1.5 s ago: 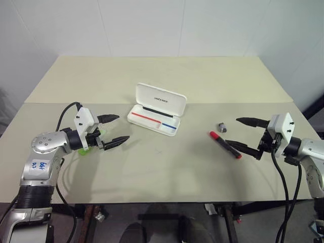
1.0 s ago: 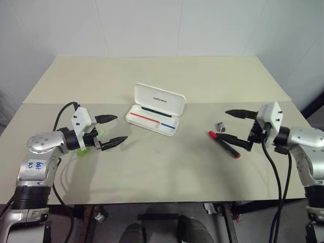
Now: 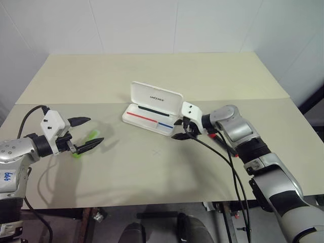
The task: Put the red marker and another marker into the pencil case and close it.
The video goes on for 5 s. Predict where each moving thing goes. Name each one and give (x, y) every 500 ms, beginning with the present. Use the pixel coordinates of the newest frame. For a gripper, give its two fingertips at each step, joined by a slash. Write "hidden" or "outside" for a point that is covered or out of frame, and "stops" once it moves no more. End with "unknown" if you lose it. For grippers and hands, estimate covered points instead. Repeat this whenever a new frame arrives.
white pencil case: (153, 109) (152, 108) (151, 108) (148, 108) (164, 124) (166, 137) stops
left gripper: (91, 119)/(104, 138) (92, 118)/(106, 137) (93, 116)/(108, 136) (93, 114)/(108, 134) (100, 113)/(114, 133) (106, 117)/(118, 137) (112, 128)/(122, 148) (117, 130)/(123, 154) (123, 131)/(127, 157) (126, 133)/(129, 159) (128, 134)/(131, 160)
right gripper: (174, 124)/(171, 137) (168, 126)/(167, 136) (163, 129)/(162, 136) (161, 130)/(160, 135) (182, 144)/(182, 149) (189, 154)/(189, 159) (190, 151)/(192, 157) (189, 149)/(191, 159) (202, 135)/(202, 153) (222, 132)/(214, 148) (228, 144)/(220, 153)

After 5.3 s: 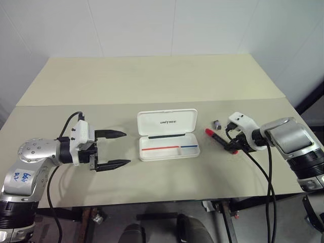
red and black marker: (221, 141) (209, 143) (196, 145) (177, 139) (168, 138) (167, 139) (167, 140) (168, 140) (168, 140) stops
green highlighter: hidden hidden (82, 146) (80, 147) (80, 147) (80, 147) (80, 147) (80, 147) (87, 145) (93, 144) (111, 145)
left gripper: (127, 135)/(131, 161) (120, 134)/(125, 159) (113, 134)/(120, 158) (111, 134)/(119, 158) (111, 132)/(120, 156) (106, 132)/(116, 155) (77, 138)/(91, 155) (58, 142)/(76, 152) (69, 143)/(82, 152) (80, 144)/(89, 152) (101, 145)/(105, 154)
right gripper: (227, 145)/(224, 148) (215, 144)/(213, 149) (203, 143)/(202, 149) (184, 137)/(184, 142) (172, 132)/(173, 139) (167, 127)/(171, 140) (174, 120)/(177, 143) (178, 115)/(180, 145) (179, 114)/(180, 144) (180, 113)/(179, 143) (182, 112)/(181, 142)

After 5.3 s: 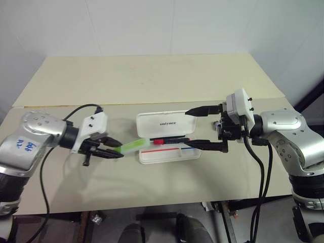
green highlighter: (132, 147) (159, 145) (160, 151) (159, 154) stops
left gripper: (123, 145)/(124, 156) (150, 142)/(151, 153) (154, 145)/(155, 157) (158, 142)/(158, 160) (157, 138)/(157, 155) (149, 136)/(149, 147) (142, 134)/(142, 139) (146, 141)/(145, 143) (147, 144)/(147, 145) (145, 140)/(144, 142) (145, 126)/(145, 141)
right gripper: (185, 113)/(183, 143) (199, 119)/(194, 145) (202, 119)/(195, 145) (202, 118)/(195, 144) (201, 117)/(195, 143) (200, 118)/(194, 143) (199, 118)/(193, 143) (199, 118)/(193, 143) (199, 117)/(193, 143) (198, 117)/(192, 142) (213, 115)/(201, 132)

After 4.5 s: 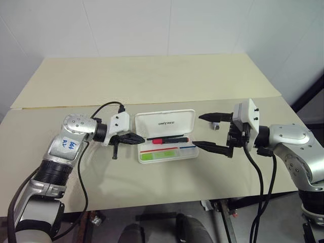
small grey eraser: (215, 125) hidden hidden (215, 125) (215, 124) (215, 126) (198, 141) (187, 150) stops
left gripper: (145, 140)/(144, 142) (145, 126)/(145, 141) (144, 112)/(146, 138) (139, 102)/(143, 128) (138, 100)/(143, 127) (138, 105)/(142, 131) (136, 117)/(140, 142) (135, 124)/(139, 148) (134, 124)/(139, 148) (132, 122)/(137, 147) (121, 125)/(126, 142)
right gripper: (198, 117)/(192, 142) (213, 115)/(201, 132) (224, 116)/(208, 125) (220, 123)/(209, 130) (217, 124)/(212, 128) (218, 125)/(215, 130) (202, 138)/(201, 145) (188, 144)/(189, 156) (183, 142)/(186, 160) (187, 125)/(189, 149) (204, 114)/(203, 139)

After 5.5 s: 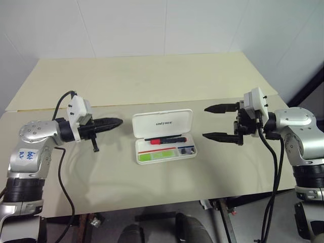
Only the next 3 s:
white pencil case: (164, 137) (164, 137) (165, 146) (168, 148) stops
left gripper: (123, 120)/(123, 122) (130, 111)/(130, 112) (145, 131)/(145, 133) (154, 144)/(154, 145) (155, 143)/(155, 145) (140, 128)/(141, 132) (123, 120)/(130, 140)
right gripper: (204, 110)/(202, 135) (204, 107)/(200, 131) (202, 107)/(198, 131) (200, 108)/(195, 132) (199, 109)/(194, 132) (203, 109)/(197, 131) (208, 108)/(202, 131)

